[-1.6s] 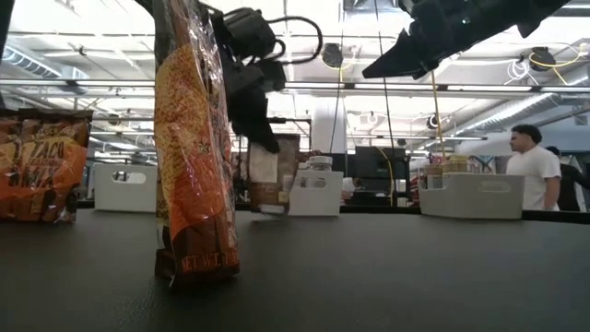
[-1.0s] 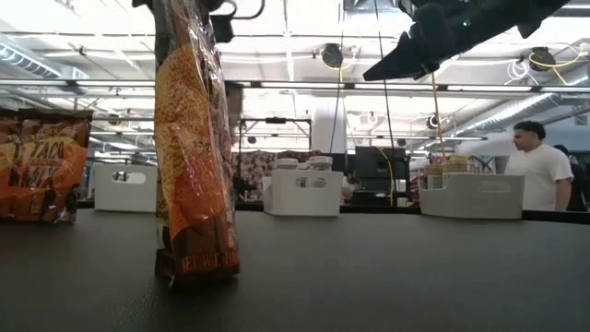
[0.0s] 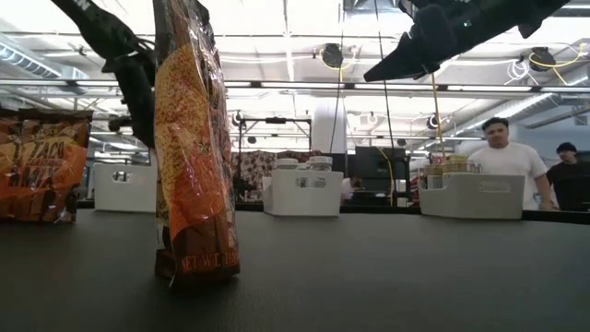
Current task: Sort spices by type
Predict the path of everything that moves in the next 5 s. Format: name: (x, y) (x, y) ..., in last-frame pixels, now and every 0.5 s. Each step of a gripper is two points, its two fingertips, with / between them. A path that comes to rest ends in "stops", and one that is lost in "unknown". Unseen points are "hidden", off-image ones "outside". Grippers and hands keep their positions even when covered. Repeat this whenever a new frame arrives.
orange taco seasoning packet: (20, 166) (20, 166) (20, 166) (20, 166) (20, 166) (20, 166) (20, 166) (20, 166) (20, 166) (33, 162) (95, 141)
left gripper: (165, 170)/(169, 168) (165, 169)/(174, 166) (166, 169)/(180, 164) (158, 113)/(176, 109) (124, 101)/(140, 96) (91, 114)/(100, 107) (78, 110)/(90, 113) (66, 106)/(80, 118) (51, 118)/(63, 127) (49, 133)/(55, 134) (99, 115)/(105, 115)
right gripper: (363, 77)/(366, 81) (363, 76)/(366, 81) (363, 76)/(366, 80) (363, 76)/(366, 80) (364, 76)/(366, 81) (365, 79)/(368, 83) (368, 84)/(371, 89) (370, 89)/(373, 95) (372, 92)/(375, 97) stops

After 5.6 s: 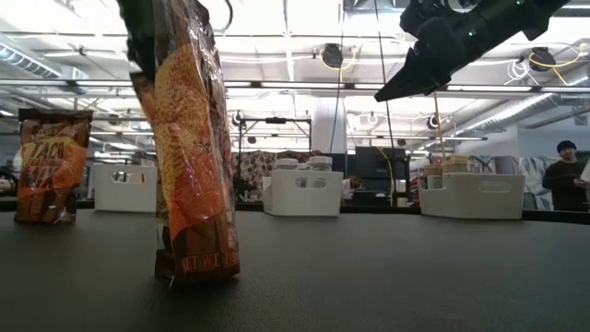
orange taco seasoning packet: (171, 116) (171, 128) (171, 140) (171, 149) hidden hidden hidden hidden hidden hidden hidden
left gripper: (159, 93)/(164, 92) (164, 104)/(169, 103) (169, 114)/(174, 113) (173, 124)/(181, 123) (173, 129)/(195, 130) (173, 138)/(202, 141) (173, 150)/(203, 154) (176, 142)/(206, 146) (179, 135)/(208, 137) (177, 137)/(208, 140) (176, 141)/(208, 145)

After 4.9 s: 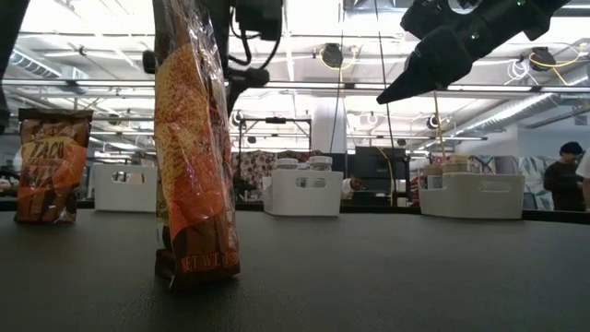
left gripper: (176, 139)/(208, 143) (176, 150)/(205, 155) (175, 161)/(203, 166) (174, 163)/(201, 168) (172, 152)/(201, 155) (170, 141)/(201, 142) (174, 164)/(199, 165) (177, 182)/(198, 182) (178, 166)/(201, 166) (178, 125)/(206, 126) (175, 74)/(203, 78)

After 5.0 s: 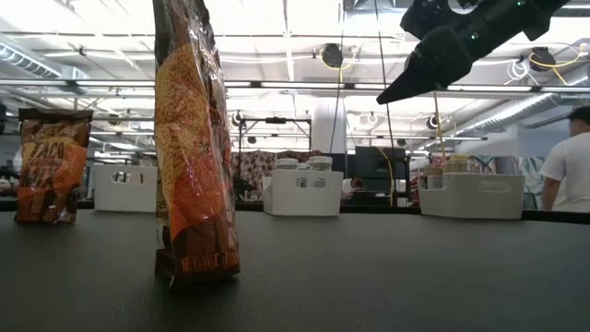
orange taco seasoning packet: (52, 166) (52, 166) (52, 166) (55, 164) (86, 145) (170, 106) (166, 116) (154, 163) (152, 172) stops
left gripper: (175, 74)/(203, 78) (82, 69)/(107, 89) (54, 122)/(76, 129) (51, 137)/(58, 136) (83, 121)/(89, 119) (158, 89)/(164, 88) (158, 113)/(163, 112) (143, 141)/(150, 139) (144, 156)/(151, 154) (144, 155)/(157, 153) (142, 143)/(167, 142)

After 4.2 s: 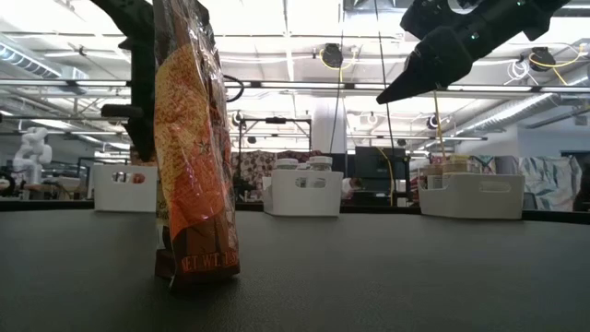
orange taco seasoning packet: (151, 176) (151, 176) (151, 176) (151, 176) (151, 176) (151, 177) (149, 178) (144, 177) (134, 176) (128, 178) (130, 179)
left gripper: (145, 162)/(151, 160) (143, 150)/(161, 149) (141, 138)/(171, 137) (139, 126)/(182, 125) (139, 147)/(178, 146) (134, 162)/(171, 160) (137, 164)/(155, 163) (137, 160)/(141, 160) (127, 158)/(131, 158) (123, 164)/(127, 164) (128, 164)/(132, 164)

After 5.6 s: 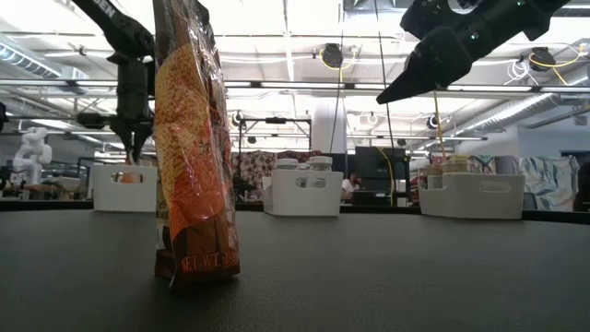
left gripper: (131, 163)/(136, 163) (131, 160)/(135, 160) (117, 159)/(133, 160) (121, 151)/(139, 153) (149, 112)/(177, 107) (163, 91)/(194, 77) outside outside outside outside outside

